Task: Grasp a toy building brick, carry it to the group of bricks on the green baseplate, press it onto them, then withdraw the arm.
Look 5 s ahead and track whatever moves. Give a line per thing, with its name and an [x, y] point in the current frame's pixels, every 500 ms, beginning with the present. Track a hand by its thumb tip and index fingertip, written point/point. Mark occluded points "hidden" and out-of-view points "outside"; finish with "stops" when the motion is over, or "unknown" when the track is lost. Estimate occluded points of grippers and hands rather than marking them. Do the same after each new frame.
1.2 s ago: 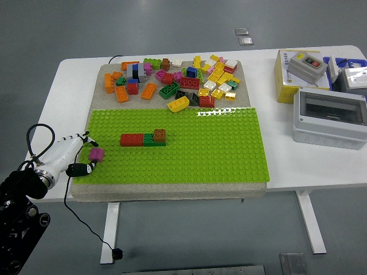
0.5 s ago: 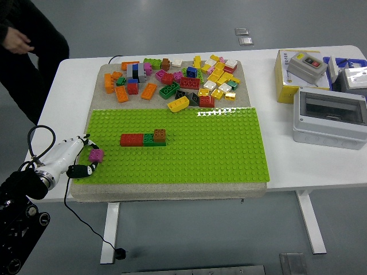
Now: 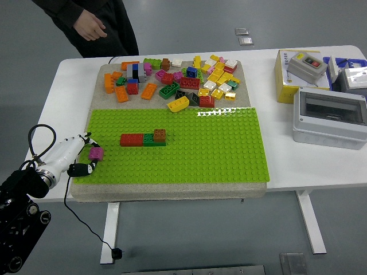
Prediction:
pink square brick: [96, 154] [116, 140] [136, 132] [141, 135] [147, 132] [148, 134] [149, 135] stops
red square brick: [167, 78] [159, 75] [147, 69] [100, 156] [100, 156] [101, 156] hidden hidden hidden hidden [102, 156]
long orange brick: [109, 83] [109, 83] [104, 87] [96, 94] stops
white and black robot hand: [96, 160]/[100, 147] [115, 146]/[119, 133] [135, 138]/[139, 126] [140, 142]/[145, 128] [145, 139]/[150, 126] [147, 141]/[151, 127] [148, 143]/[152, 128] [150, 143]/[153, 129] [151, 143]/[153, 130] [151, 143]/[153, 128] [152, 142]/[152, 120]
human hand on the left: [105, 28]/[107, 36] [150, 51]/[148, 60] [127, 93]/[121, 103] [84, 130]/[70, 141] outside outside outside outside outside outside outside
human hand on the right: outside outside [224, 17]/[224, 21] outside [177, 26]/[179, 30] [79, 36]/[78, 40] outside outside outside outside outside

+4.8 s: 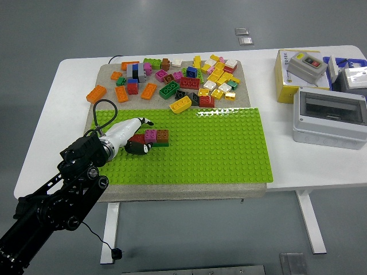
white and black robot hand: [151, 144]/[153, 124] [153, 142]/[152, 122] [154, 146]/[151, 133] [156, 148]/[151, 135] [154, 136]/[150, 123] [133, 119]/[132, 106] [110, 109]/[117, 103] [104, 105]/[117, 102] [103, 107]/[115, 105] [106, 111]/[117, 110] [106, 111]/[118, 111]

